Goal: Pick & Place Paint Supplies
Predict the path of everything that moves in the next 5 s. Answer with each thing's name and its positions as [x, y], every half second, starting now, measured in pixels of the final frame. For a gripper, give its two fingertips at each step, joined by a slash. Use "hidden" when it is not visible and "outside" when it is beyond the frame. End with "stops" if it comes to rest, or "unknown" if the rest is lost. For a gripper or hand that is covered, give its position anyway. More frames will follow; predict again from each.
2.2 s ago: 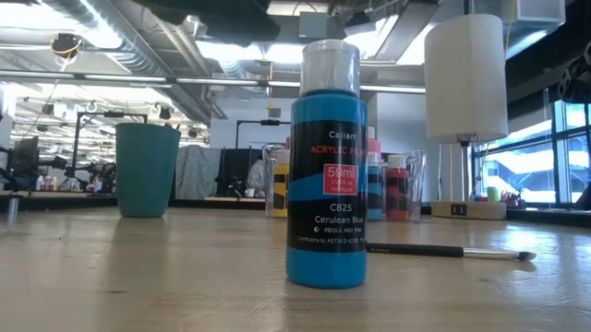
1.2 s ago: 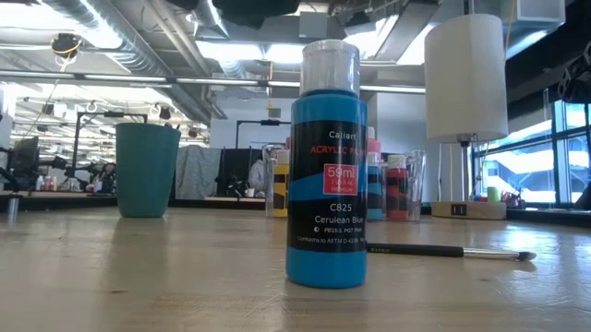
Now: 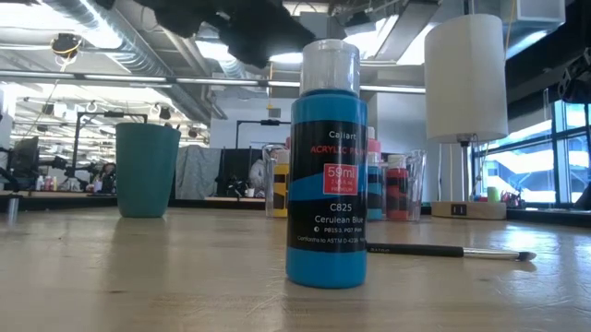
robot's left gripper: [307, 41]/outside [322, 19]/outside [323, 62]/[291, 12] [307, 41]/outside [333, 69]/[295, 15] [342, 81]/[308, 31] [344, 79]/[312, 30] [344, 97]/[314, 50] [345, 83]/[311, 29] [345, 85]/[318, 35] [345, 76]/[321, 19]

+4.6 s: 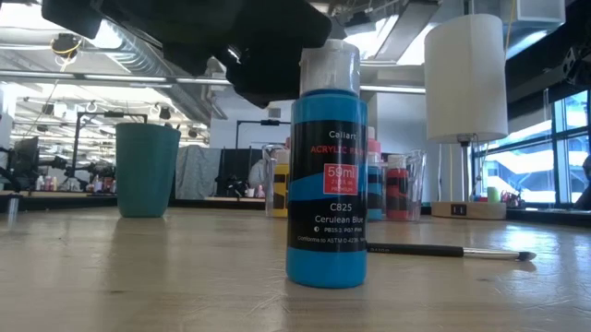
robot's left gripper: [345, 83]/[318, 33] [349, 67]/[326, 7] [344, 73]/[321, 17] [344, 78]/[322, 31] [335, 91]/[309, 44] [351, 92]/[330, 42] [361, 92]/[342, 41] [360, 94]/[343, 39] [352, 94]/[330, 35] outside outside

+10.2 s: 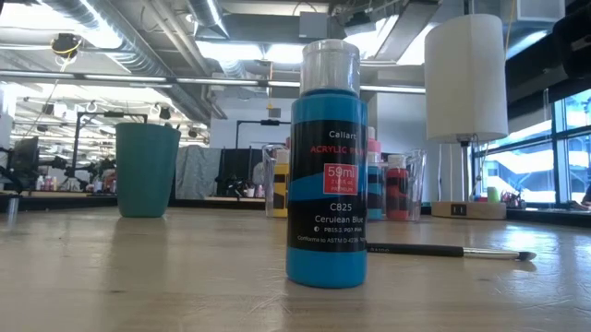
robot's left gripper: outside outside outside outside outside outside outside [358, 16]/outside [358, 52]/[293, 3] [355, 82]/[286, 48] [356, 82]/[288, 48]

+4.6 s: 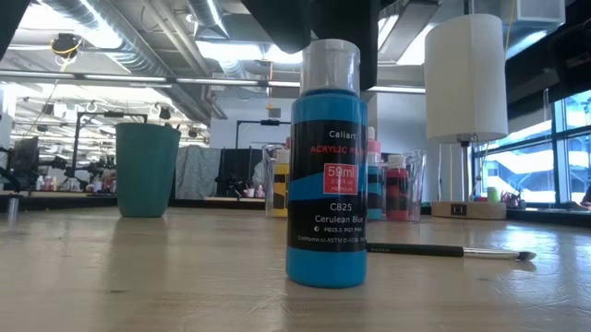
cerulean blue paint bottle: [328, 166] [328, 166] [328, 166] [328, 166] [329, 166] [333, 165] [331, 151] [305, 90] [288, 58] [285, 70] [283, 82]
robot's left gripper: [355, 82]/[287, 48] [356, 82]/[288, 48] [350, 100]/[283, 75] [355, 108]/[291, 92] [356, 107]/[294, 92] [344, 104]/[308, 95] [341, 103]/[314, 95] [301, 33]/[283, 27] [295, 24]/[290, 22] [284, 59]/[285, 56] [281, 67]/[283, 63]

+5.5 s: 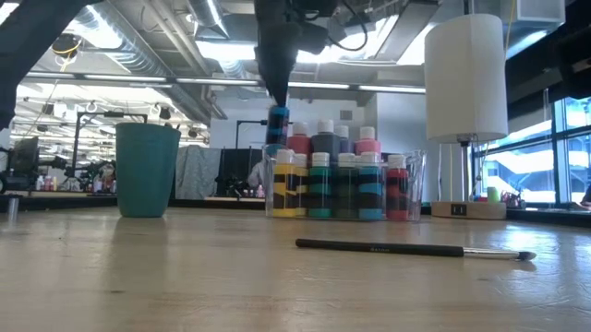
cerulean blue paint bottle: [277, 125] [281, 127] [282, 132] [284, 137] [278, 159] [276, 178] [276, 184] stops
yellow paint bottle: [284, 184] [284, 184] [284, 184] [284, 184] [291, 184] [296, 185] stops
robot's left gripper: [280, 106]/[281, 104] [283, 110]/[285, 108] [286, 110]/[288, 108] [287, 120]/[289, 117] [287, 123]/[288, 121] [275, 163]/[276, 162] [274, 164]/[274, 163] [272, 164]/[274, 163] stops

